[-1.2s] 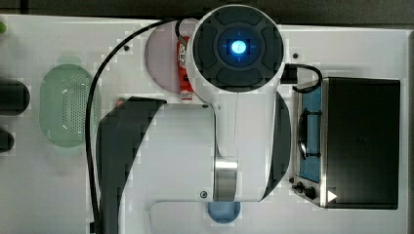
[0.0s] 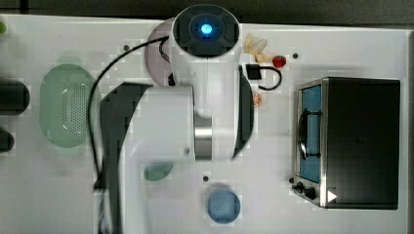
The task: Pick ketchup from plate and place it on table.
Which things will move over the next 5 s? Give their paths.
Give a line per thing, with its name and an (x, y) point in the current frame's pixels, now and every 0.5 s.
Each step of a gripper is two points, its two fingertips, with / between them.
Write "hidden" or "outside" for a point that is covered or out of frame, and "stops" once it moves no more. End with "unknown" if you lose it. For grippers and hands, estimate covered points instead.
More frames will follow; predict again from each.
red ketchup bottle: hidden hidden hidden hidden hidden hidden hidden hidden (222, 79) (227, 109) (220, 133)
gripper: (216, 117)/(186, 94) (211, 108)/(182, 97) (206, 78)/(179, 75) (201, 72)/(174, 70) (200, 66)/(175, 65) (197, 65)/(179, 64) (203, 64)/(184, 62) (216, 55)/(191, 48) (240, 87)/(214, 77) (250, 125)/(228, 115) (236, 146)/(218, 135)

